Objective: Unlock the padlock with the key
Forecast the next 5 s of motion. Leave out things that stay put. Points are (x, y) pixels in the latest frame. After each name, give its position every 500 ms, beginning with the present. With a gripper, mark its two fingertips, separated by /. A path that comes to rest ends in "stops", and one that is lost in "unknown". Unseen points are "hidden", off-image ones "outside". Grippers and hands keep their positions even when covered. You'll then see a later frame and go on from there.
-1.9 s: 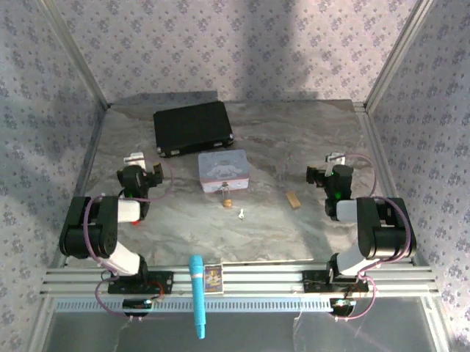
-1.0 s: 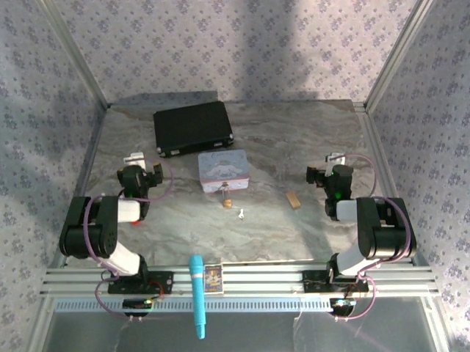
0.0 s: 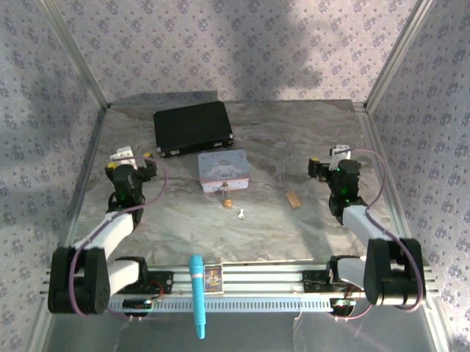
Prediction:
robot's left gripper: (117, 163)/(144, 156) (137, 172)/(155, 158) (182, 185)/(204, 179) (183, 189)/(204, 182) (184, 190)/(206, 183) (194, 189)/(208, 184) (209, 194)/(220, 182) (220, 202)/(223, 178) (227, 194)/(226, 175) (221, 190)/(221, 180) (216, 192)/(216, 186)
robot's right gripper: (316, 159)/(342, 160) (292, 169)/(315, 172) (249, 202)/(266, 200) (237, 211)/(247, 208) (240, 216)/(245, 215) (249, 214)/(249, 214) (239, 207)/(239, 206) (231, 195)/(231, 194) (217, 187)/(218, 187) stops

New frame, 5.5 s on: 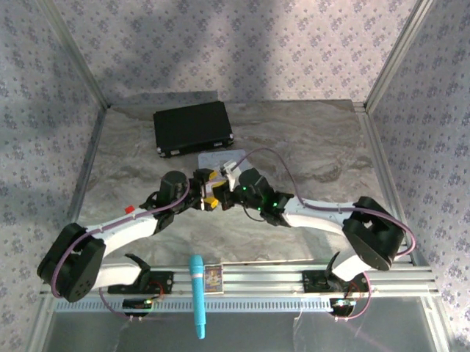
robot's left gripper: (218, 196)/(216, 176) (217, 192)/(216, 180) (215, 191)/(214, 184) (212, 189)/(212, 188) (207, 180)/(207, 180) (207, 162)/(208, 162) (210, 158)/(210, 158) (211, 157)/(211, 157) (212, 157)/(212, 157) (212, 157)/(212, 157) (206, 164)/(213, 160)
robot's right gripper: (213, 188)/(213, 188) (210, 189)/(210, 189) (214, 188)/(214, 188) (215, 189)/(215, 189) (217, 183)/(238, 176) (223, 174)/(230, 173) (217, 171)/(221, 170) (214, 171)/(217, 169) (212, 169)/(213, 168) (211, 169)/(211, 169) (217, 173)/(217, 173)

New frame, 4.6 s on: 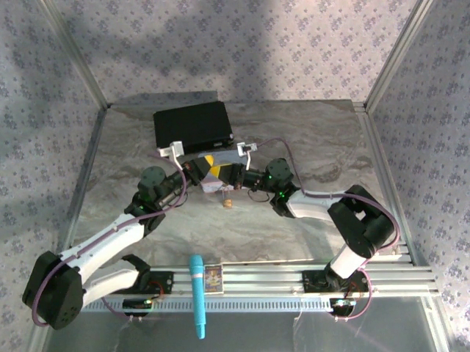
brass padlock: (227, 199) (227, 199) (227, 199) hidden hidden hidden hidden hidden (234, 191) stops
small silver key: hidden (216, 172) (236, 182) (242, 185) (247, 189) (249, 190) (250, 195) (252, 199) (248, 200) (243, 198) (242, 197)
robot's left gripper: (212, 158)/(212, 158) (201, 166)/(213, 160) (201, 171)/(218, 168) (214, 196)/(228, 195) (217, 197)/(228, 196) (219, 198)/(227, 197) (223, 197)/(226, 196) (226, 195)/(228, 193) (232, 190)/(233, 189) stops
robot's right gripper: (212, 169)/(212, 169) (220, 174)/(220, 174) (239, 185)/(239, 185) (250, 189)/(250, 189) (251, 192)/(251, 192) (251, 193)/(251, 193) (253, 199)/(253, 199) (254, 203)/(254, 203) (250, 204)/(251, 204) (245, 202)/(245, 202) (243, 201)/(243, 201)

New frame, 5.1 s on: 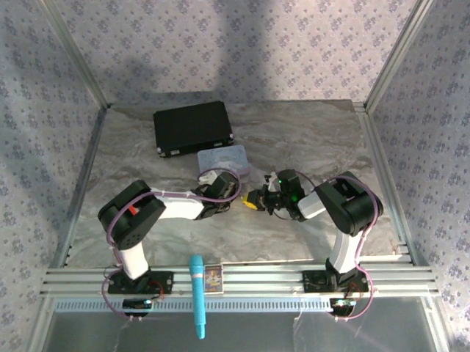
small silver key: (242, 197) (241, 203) (240, 201) (241, 200) (240, 198) (240, 197) (240, 196) (240, 194) (239, 191) stops
robot's right gripper: (243, 201)/(243, 201) (241, 207)/(241, 207) (242, 204)/(242, 205) (242, 203)/(242, 203) (242, 202)/(242, 202) (242, 200)/(242, 200) (242, 198)/(242, 198) (242, 196)/(242, 196) (241, 194)/(241, 194) (242, 191)/(242, 192) (241, 189)/(241, 190)

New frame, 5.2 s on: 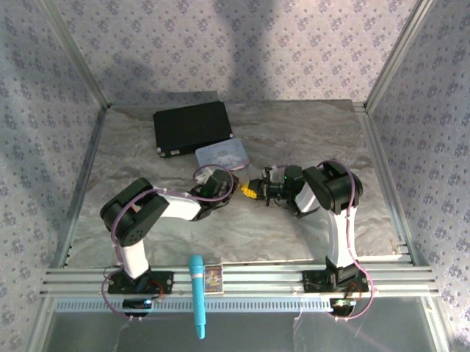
blue and pink tin box: (223, 160) (225, 161) (226, 162) (227, 164) (225, 168) stops
brass padlock: (234, 184) (235, 185) (235, 187) (234, 189) (232, 193) (230, 194) stops
small silver key: (240, 187) (240, 189) (241, 190) (240, 193) (237, 199) (234, 200) stops
robot's left gripper: (235, 182)/(236, 180) (235, 184)/(236, 181) (236, 184)/(237, 182) (235, 187)/(237, 185) (231, 192)/(232, 190) (226, 192)/(228, 190) stops
robot's right gripper: (242, 188)/(242, 188) (242, 189)/(242, 190) (244, 189)/(245, 194) (243, 188)/(250, 197) (240, 195)/(261, 191) (243, 193)/(254, 186) (238, 199)/(249, 190) (235, 203)/(242, 194) (233, 204)/(239, 198) (233, 201)/(235, 200) (234, 202)/(235, 201)

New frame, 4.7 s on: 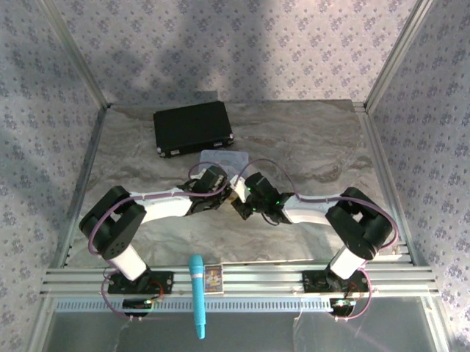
blue and pink tin box: (224, 170) (224, 170) (224, 170) (223, 170) (221, 171) (220, 171) (218, 171) (215, 171) stops
brass padlock: (228, 194) (228, 195) (228, 195) (227, 196) (224, 198) (222, 200) (219, 202) (217, 202) (214, 204) (211, 204) (209, 204)
small silver key: (233, 201) (233, 201) (234, 201) (232, 202) (230, 205) (227, 207) (222, 210) (219, 210) (215, 211) (210, 213) (207, 213)
robot's left gripper: (226, 193)/(228, 191) (227, 193)/(229, 191) (227, 194)/(229, 192) (227, 196)/(231, 192) (228, 195)/(229, 194) (223, 199)/(224, 198) (217, 201)/(218, 200) (214, 201)/(216, 199) (209, 203)/(214, 202) (208, 202)/(212, 202) (199, 203)/(205, 203)
robot's right gripper: (234, 201)/(234, 201) (235, 202)/(235, 201) (235, 202)/(235, 202) (236, 202)/(236, 202) (235, 203)/(237, 202) (242, 194)/(252, 190) (236, 170)/(251, 167) (235, 172)/(248, 171) stops

